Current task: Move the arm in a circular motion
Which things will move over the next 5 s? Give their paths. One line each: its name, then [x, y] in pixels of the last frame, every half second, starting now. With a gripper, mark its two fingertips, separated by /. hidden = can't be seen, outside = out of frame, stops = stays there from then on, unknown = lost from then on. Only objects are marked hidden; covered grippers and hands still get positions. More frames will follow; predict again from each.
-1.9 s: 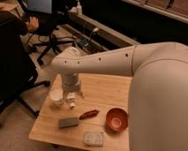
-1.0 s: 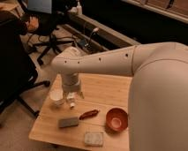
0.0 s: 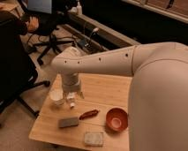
robot's right gripper: [68, 99]/[86, 98] [68, 99]/[86, 97] [70, 95]/[77, 94] [66, 72]/[68, 71] [72, 56]/[73, 55] [97, 53]/[99, 52] [114, 57]/[115, 57] [115, 75]/[117, 75] [110, 97]/[111, 97] [84, 110]/[85, 110] [64, 110]/[66, 109]

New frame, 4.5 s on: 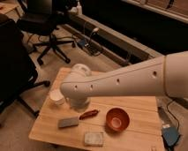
robot's right gripper: [84, 110]/[85, 110] [64, 110]/[66, 109] [53, 91]/[54, 91] [61, 67]/[63, 67] [88, 60]/[89, 60] [112, 63]/[113, 63] [120, 75]/[121, 75] [111, 95]/[113, 95] [83, 111]/[84, 111] [61, 108]/[62, 107] [47, 92]/[48, 92]

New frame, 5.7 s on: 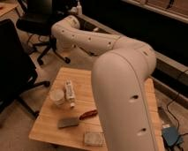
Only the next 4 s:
robot's right gripper: [66, 57]/[67, 56] [96, 53]/[97, 53] [113, 61]/[115, 61] [122, 77]/[124, 77] [107, 98]/[109, 98] [87, 113]/[88, 112] [62, 117]/[63, 117] [49, 101]/[51, 100] [54, 74]/[55, 74]

